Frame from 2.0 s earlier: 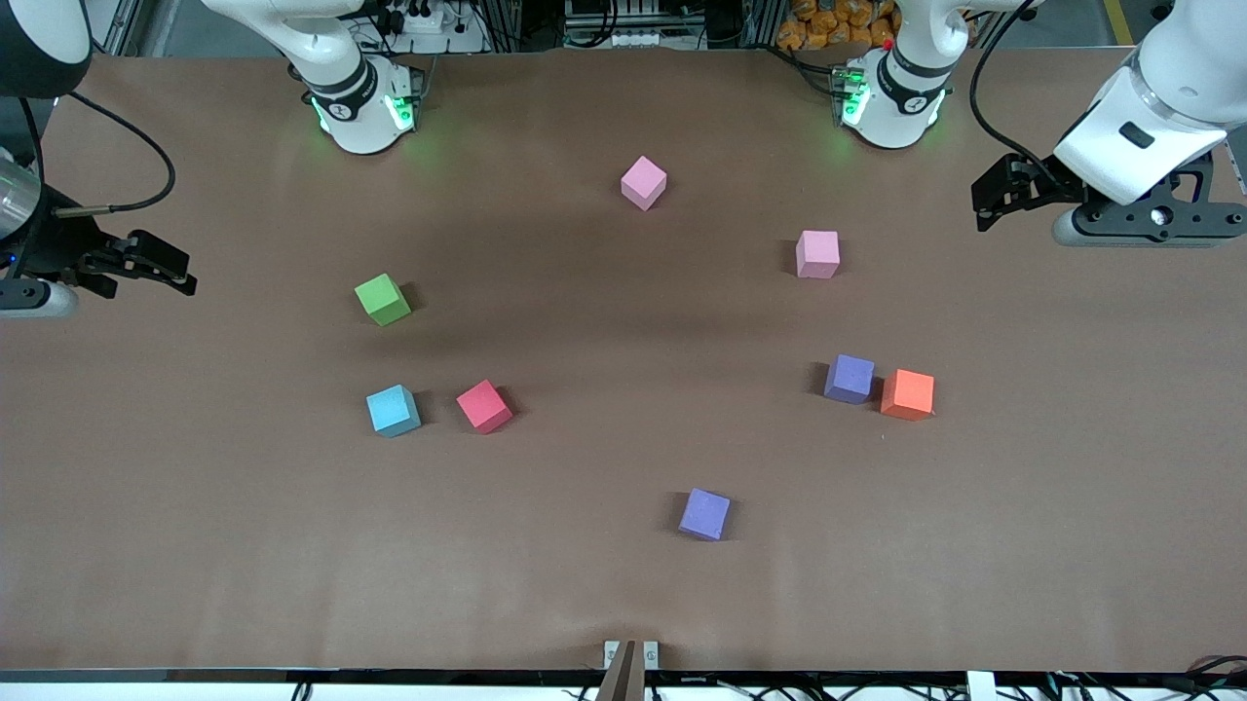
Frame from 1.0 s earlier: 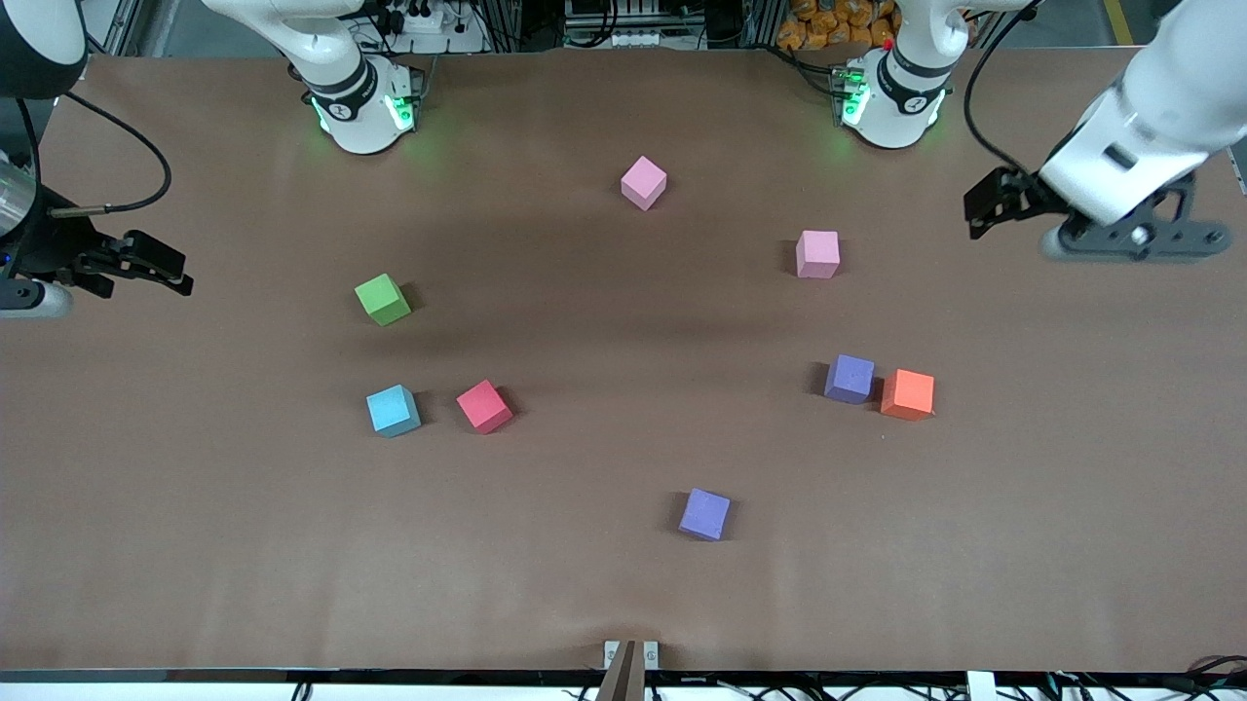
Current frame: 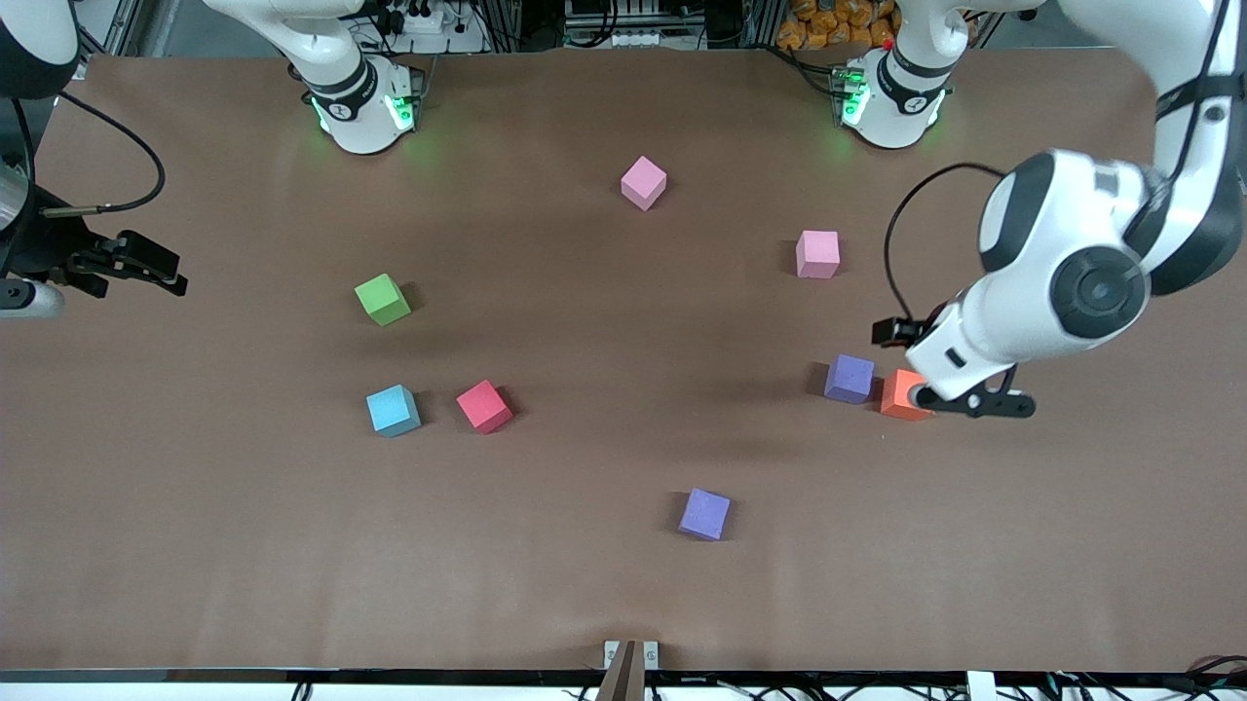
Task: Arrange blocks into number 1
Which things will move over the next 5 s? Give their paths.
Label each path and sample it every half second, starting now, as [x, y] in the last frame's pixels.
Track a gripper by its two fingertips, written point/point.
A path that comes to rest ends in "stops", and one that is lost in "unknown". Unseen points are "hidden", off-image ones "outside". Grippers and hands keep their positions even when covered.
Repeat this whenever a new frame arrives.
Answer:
purple block: [850, 378] [850, 378] [850, 378] [850, 378] [850, 378] hidden hidden hidden hidden hidden [671, 291]
robot's left gripper: [885, 343]/[951, 348] [866, 386]/[928, 391] [839, 410]/[897, 415] [817, 400]/[873, 406] [814, 387]/[868, 393] [820, 381]/[874, 387] [819, 373]/[872, 379] [821, 372]/[863, 378] [821, 379]/[854, 383] [730, 341]/[761, 341] [646, 275]/[675, 274]

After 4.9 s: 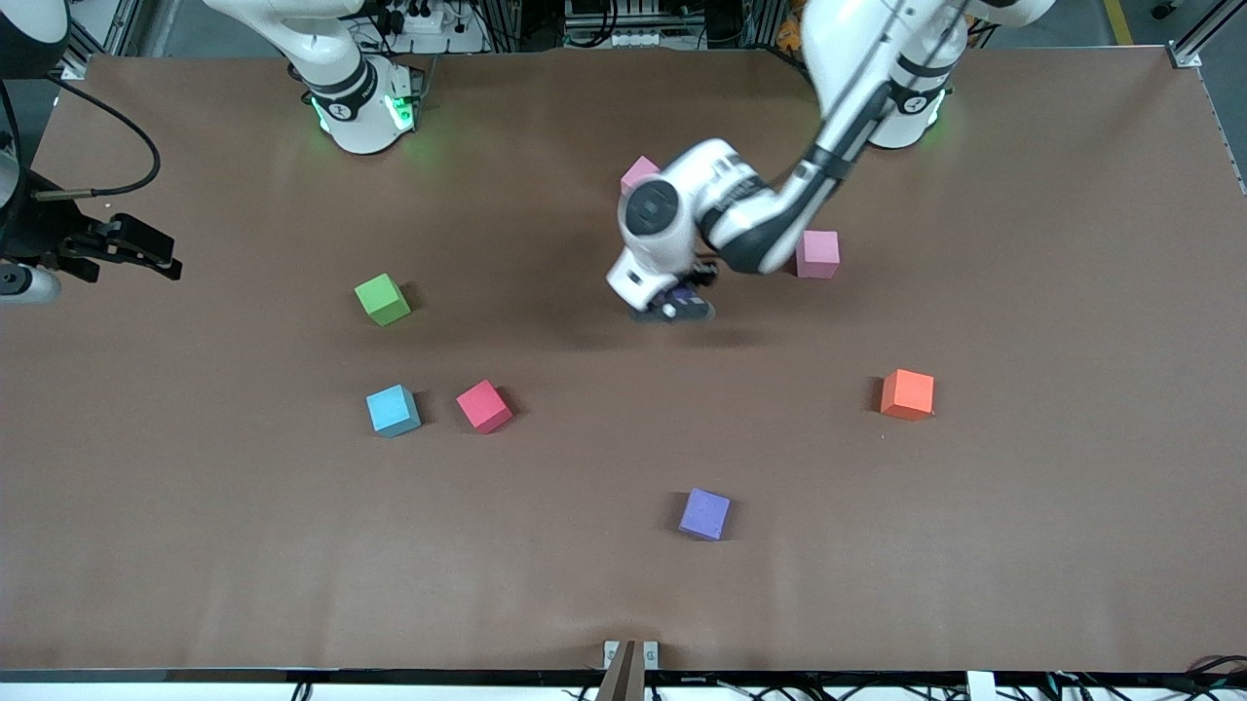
purple block: [680, 298] [630, 262] [610, 249] [598, 242] stops
robot's left gripper: [659, 287]/[688, 285] [613, 256]/[640, 254] [596, 248]/[623, 247] [583, 235]/[610, 235] [582, 237]/[609, 237] [574, 236]/[613, 236] [567, 237]/[615, 238] [575, 222]/[623, 223] [598, 184]/[643, 191] [612, 175]/[655, 190] [619, 166]/[661, 187]

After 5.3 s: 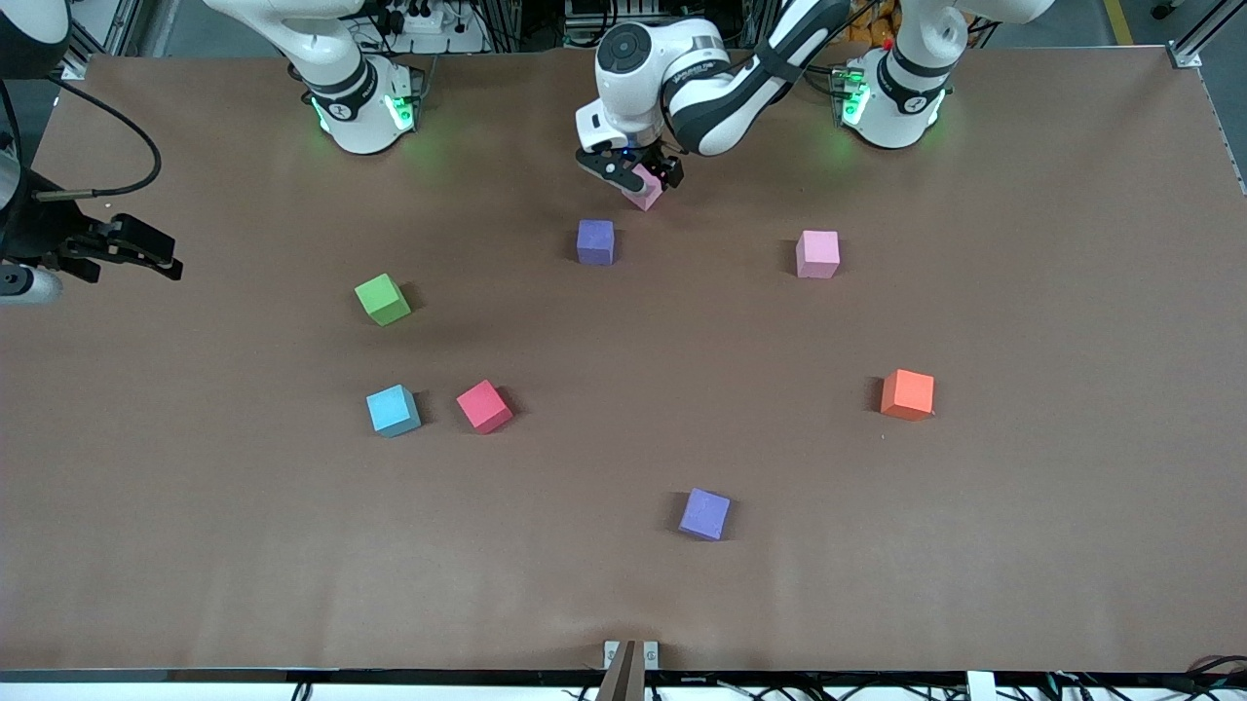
pink block: [643, 183] [643, 183] [643, 183] [643, 183] [643, 183] [631, 184] [617, 185] [608, 189] [604, 197] [600, 205] [598, 210]
robot's left gripper: [623, 164]/[663, 185] [625, 163]/[666, 185] [625, 164]/[665, 185] [626, 163]/[666, 185] [623, 162]/[661, 184] [628, 171]/[653, 183] [608, 175]/[637, 180] [594, 179]/[621, 180] [586, 197]/[613, 199] stops

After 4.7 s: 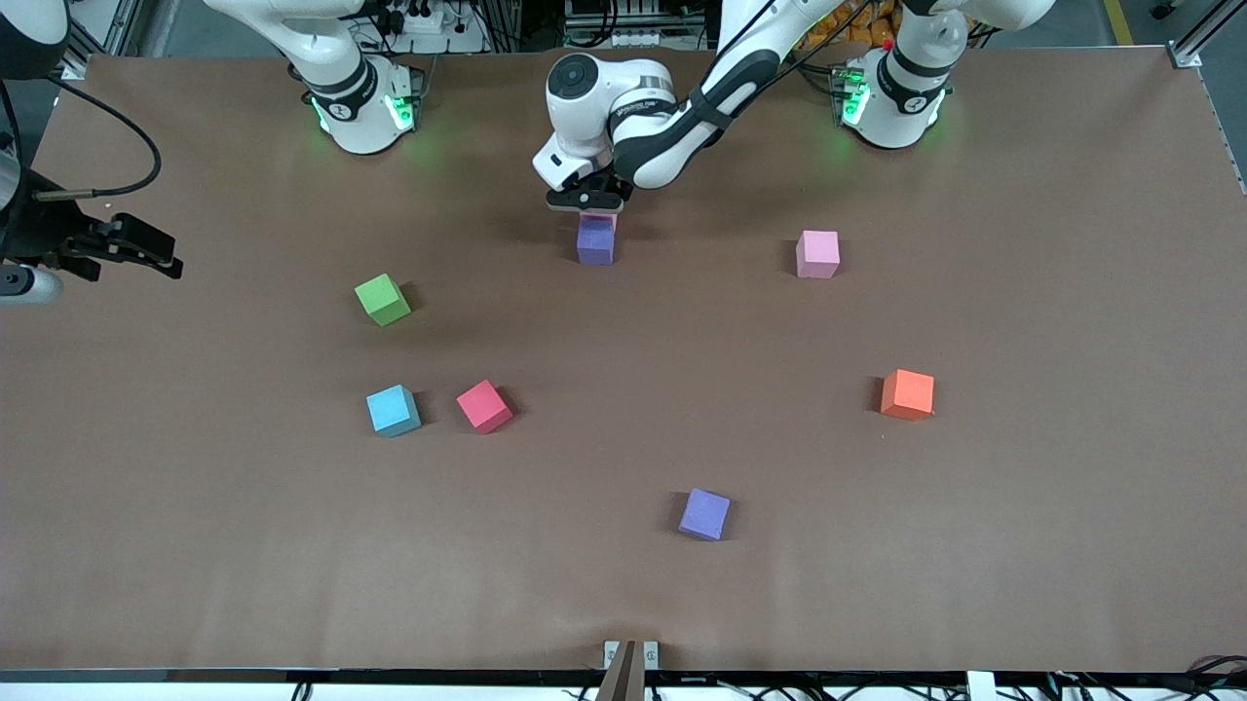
robot's left gripper: [585, 203]/[611, 204] [585, 207]/[612, 208] [585, 211]/[611, 212] [576, 211]/[619, 213] [574, 210]/[621, 211] [591, 249]/[641, 243] [647, 324]/[698, 309] [717, 380]/[770, 362] [776, 403]/[830, 386] [836, 409]/[892, 399] [888, 420]/[945, 416]
robot's right gripper: [102, 274]/[177, 271] [101, 274]/[177, 271] [101, 274]/[177, 271] [102, 273]/[177, 271] [109, 277]/[184, 274] [178, 312]/[250, 303] [268, 346]/[332, 331] [358, 379]/[415, 360] [441, 401]/[492, 383] [449, 411]/[499, 393] [451, 416]/[500, 398]

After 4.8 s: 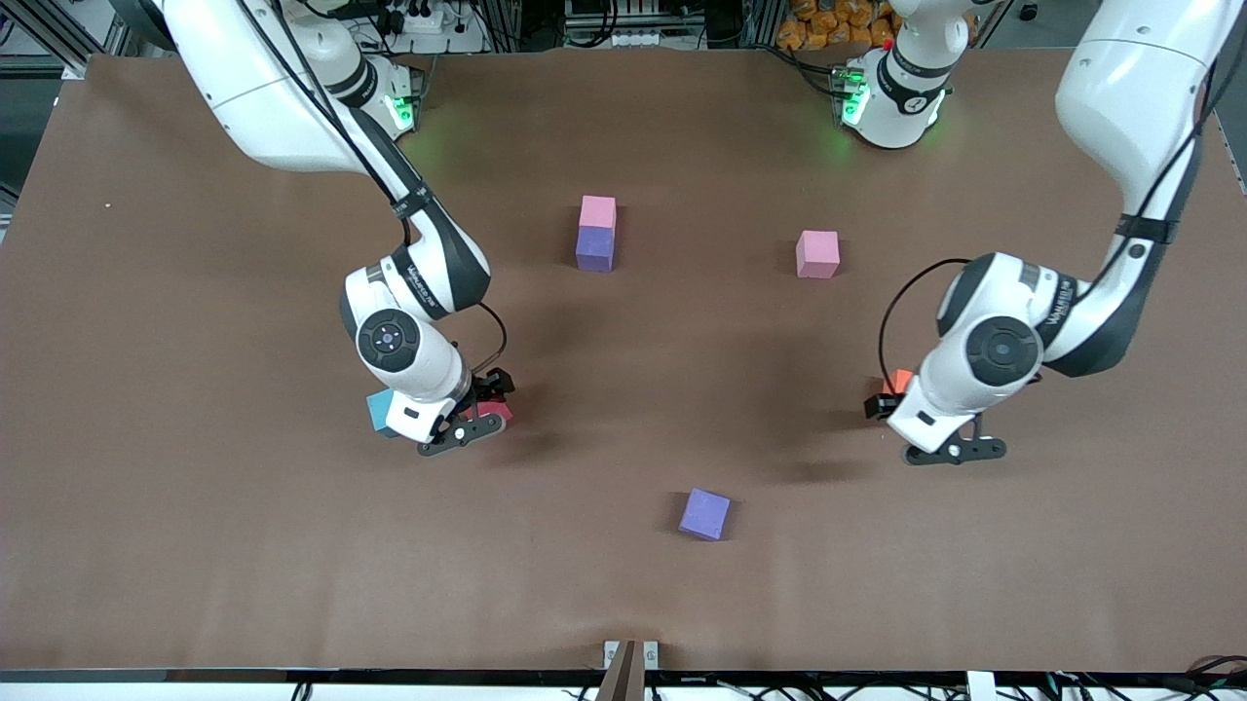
red block: [483, 407] [508, 389] [532, 371] [556, 353] [569, 328] [581, 303] [592, 280] stops
orange block: [906, 393] [906, 393] [906, 393] [905, 393] [877, 388] [849, 382] [820, 377] [786, 367] [776, 364] [765, 363] [755, 361]
robot's left gripper: [880, 416]/[937, 410] [885, 411]/[941, 412] [876, 398]/[930, 400] [875, 395]/[928, 400] [880, 396]/[914, 399] [868, 404]/[903, 403] [801, 386]/[836, 382] [764, 369]/[799, 363] stops
robot's right gripper: [449, 416]/[499, 397] [460, 415]/[498, 401] [491, 399]/[523, 393] [537, 342]/[571, 343] [557, 298]/[590, 300] [568, 284]/[599, 287] [574, 275]/[606, 277] [574, 274]/[605, 276] [574, 274]/[605, 276] [572, 273]/[607, 277] [567, 276]/[616, 281]

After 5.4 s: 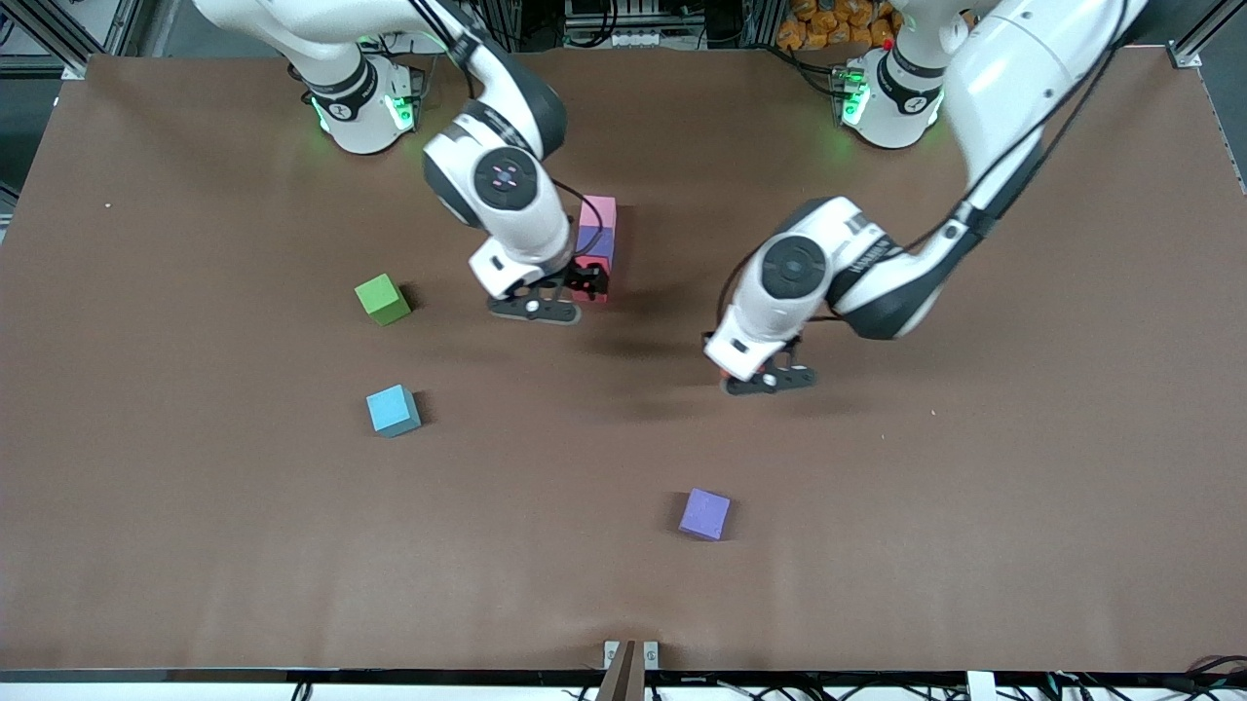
orange block: [746, 360] [670, 339] [625, 331] [609, 325] [600, 321] [592, 315] stops
robot's left gripper: [722, 357]/[756, 353] [643, 337]/[677, 335] [605, 334]/[638, 333] [588, 333]/[620, 331] [578, 322]/[610, 320] [573, 315]/[604, 313] [573, 314]/[604, 312] [572, 313]/[603, 311] [569, 311]/[600, 309] [567, 313]/[598, 311] [558, 311]/[607, 309]
robot's right gripper: [535, 289]/[589, 295] [429, 332]/[487, 333] [358, 372]/[413, 361] [351, 402]/[405, 387] [359, 413]/[410, 399] [367, 421]/[398, 411] [372, 427]/[404, 419] [378, 425]/[411, 419] [374, 418]/[408, 412] stops

